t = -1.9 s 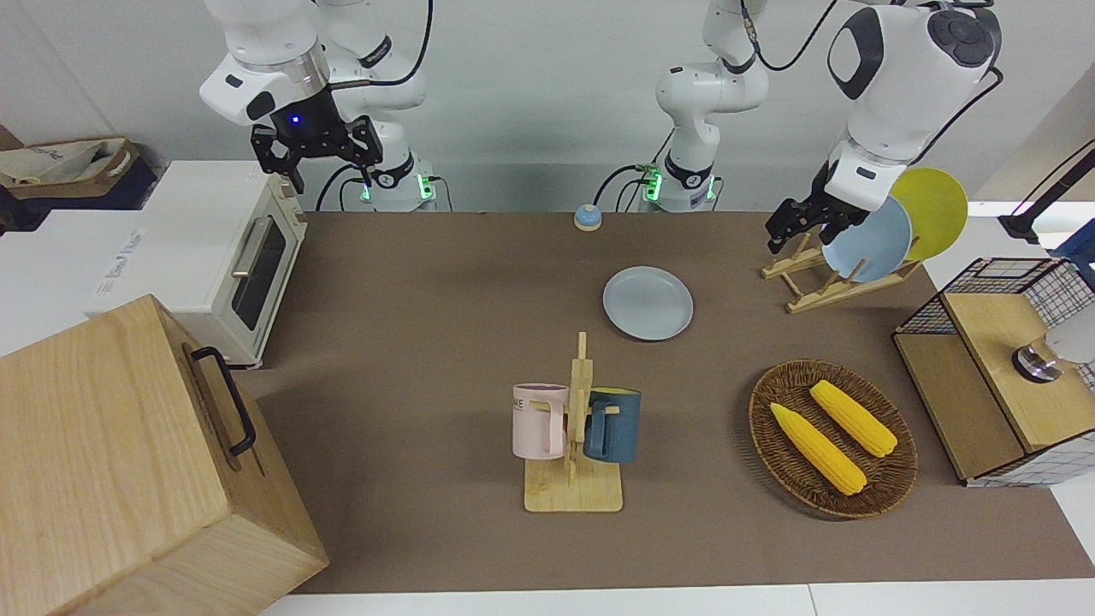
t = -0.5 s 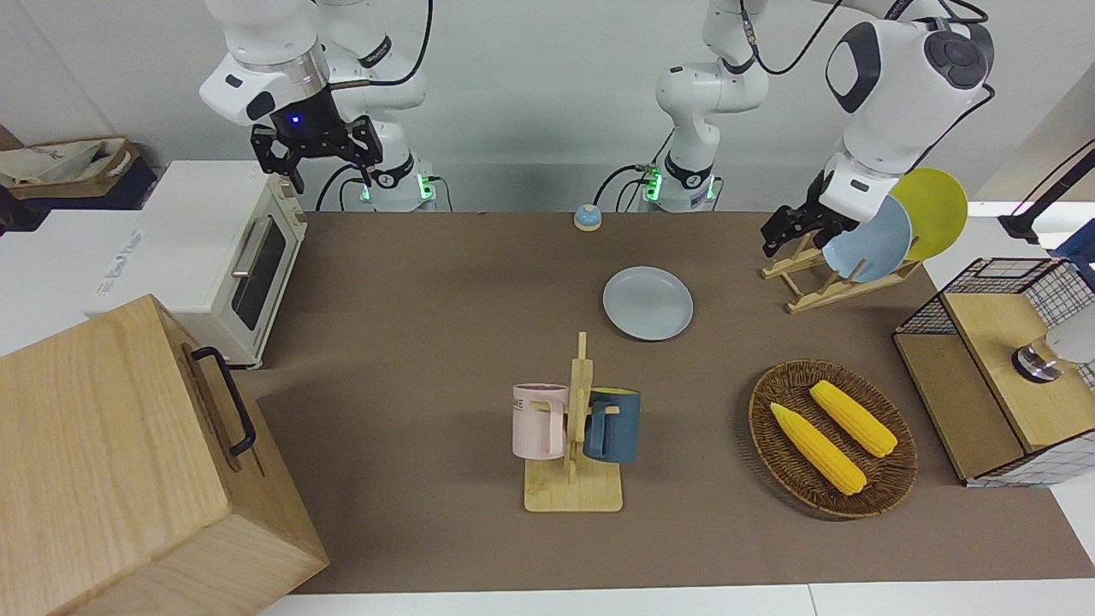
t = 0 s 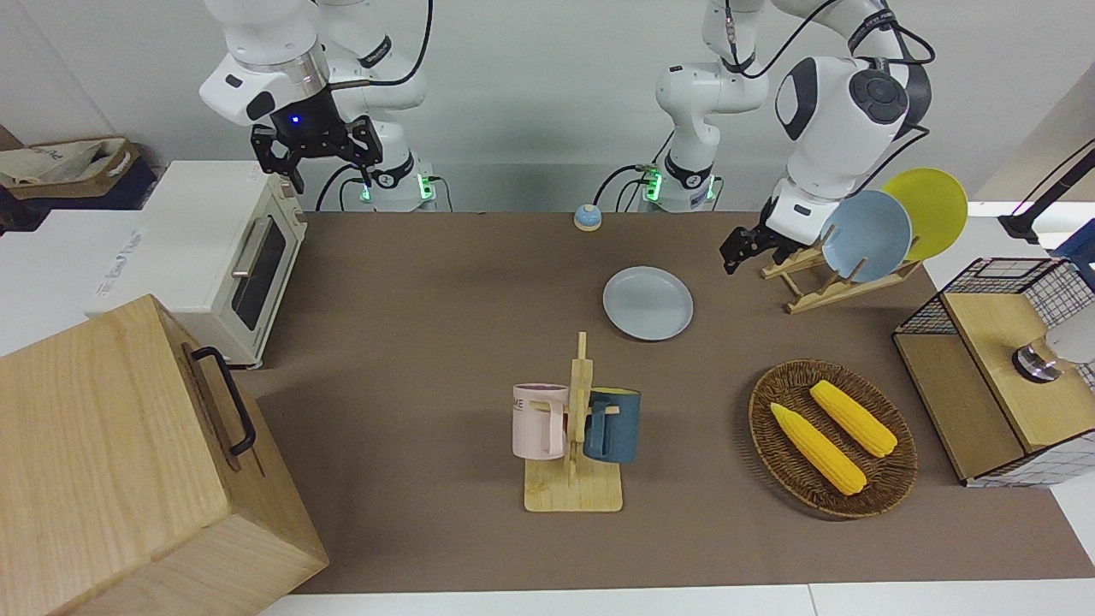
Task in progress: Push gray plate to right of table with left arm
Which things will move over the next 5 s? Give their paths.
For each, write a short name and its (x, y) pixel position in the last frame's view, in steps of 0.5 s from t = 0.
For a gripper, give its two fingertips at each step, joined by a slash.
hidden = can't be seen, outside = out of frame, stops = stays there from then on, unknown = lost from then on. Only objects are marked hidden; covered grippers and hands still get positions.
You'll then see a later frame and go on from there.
gray plate: (648, 303) (648, 303) (648, 303) (648, 303) (648, 304) (647, 306) (645, 308) (645, 308) (645, 308) (640, 314) (621, 320)
robot's left gripper: (726, 271)/(771, 262) (697, 287)/(738, 276) (681, 300)/(719, 290) (676, 303)/(712, 293) (668, 306)/(701, 298) (680, 306)/(689, 304) (682, 304)/(684, 304) (682, 305)/(684, 304) (681, 305)/(684, 304) (668, 308)/(671, 307) (632, 305)/(634, 304)

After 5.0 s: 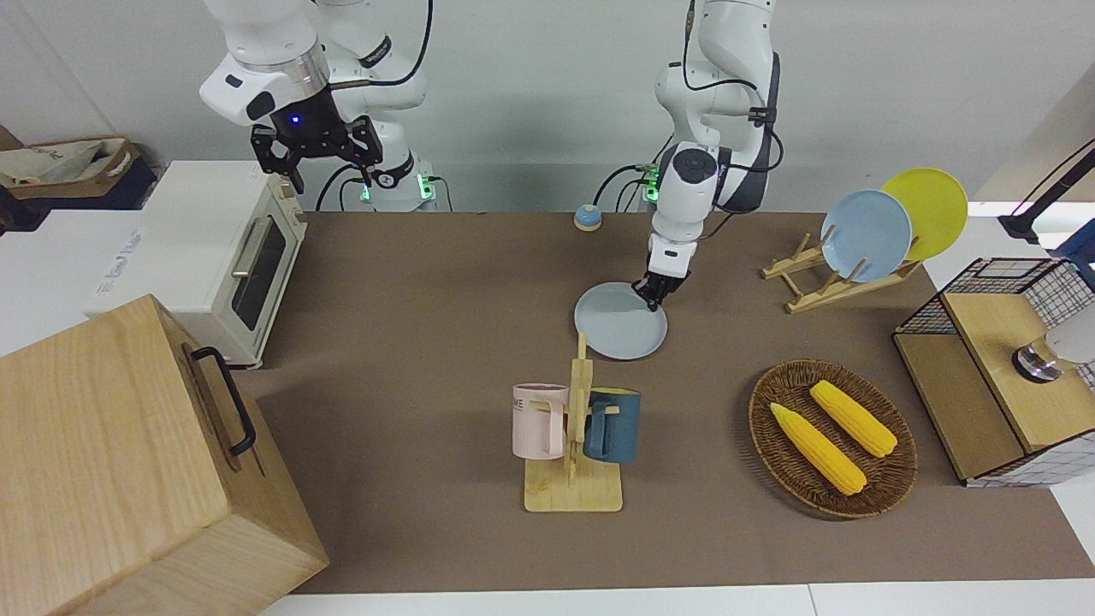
gray plate: (621, 320) (571, 314) (541, 310) (522, 309) stops
robot's left gripper: (632, 305)/(634, 304) (583, 296)/(586, 294) (555, 293)/(558, 292) (546, 289)/(548, 288) (539, 292)/(553, 284) (529, 294)/(561, 276) (545, 289)/(578, 268) (623, 282)/(661, 259) (715, 276)/(758, 255) (788, 257)/(835, 242) (798, 230)/(849, 223)

